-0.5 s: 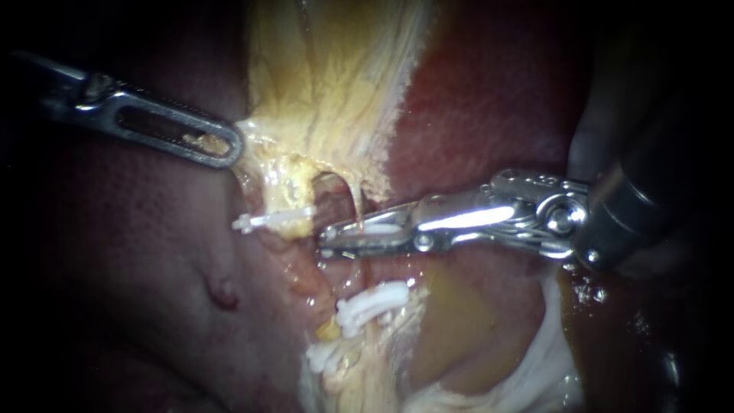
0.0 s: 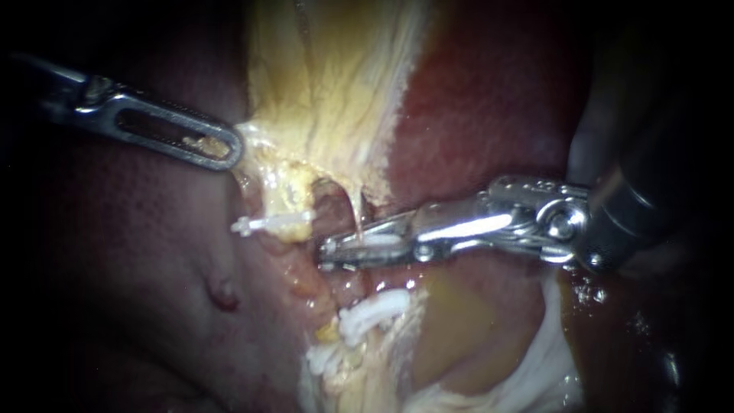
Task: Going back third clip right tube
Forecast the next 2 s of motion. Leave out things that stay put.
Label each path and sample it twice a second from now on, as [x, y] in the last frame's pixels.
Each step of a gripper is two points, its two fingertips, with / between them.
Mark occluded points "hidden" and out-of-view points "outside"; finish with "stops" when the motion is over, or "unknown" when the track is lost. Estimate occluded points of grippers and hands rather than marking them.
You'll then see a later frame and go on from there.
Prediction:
white surgical clip: [361, 244] [357, 232] [355, 223] [356, 224] [383, 224]
yellowish gallbladder: [327, 95] [329, 92] [330, 89] [331, 89] [349, 95]
left gripper: [242, 155]/[240, 149] [242, 154]/[240, 148] [242, 153]/[240, 147] [244, 154]/[242, 148] [290, 166]/[287, 159]
right gripper: [322, 243]/[319, 264] [345, 217]/[341, 263] [376, 195]/[372, 262] [439, 187]/[441, 262] [459, 189]/[464, 264]

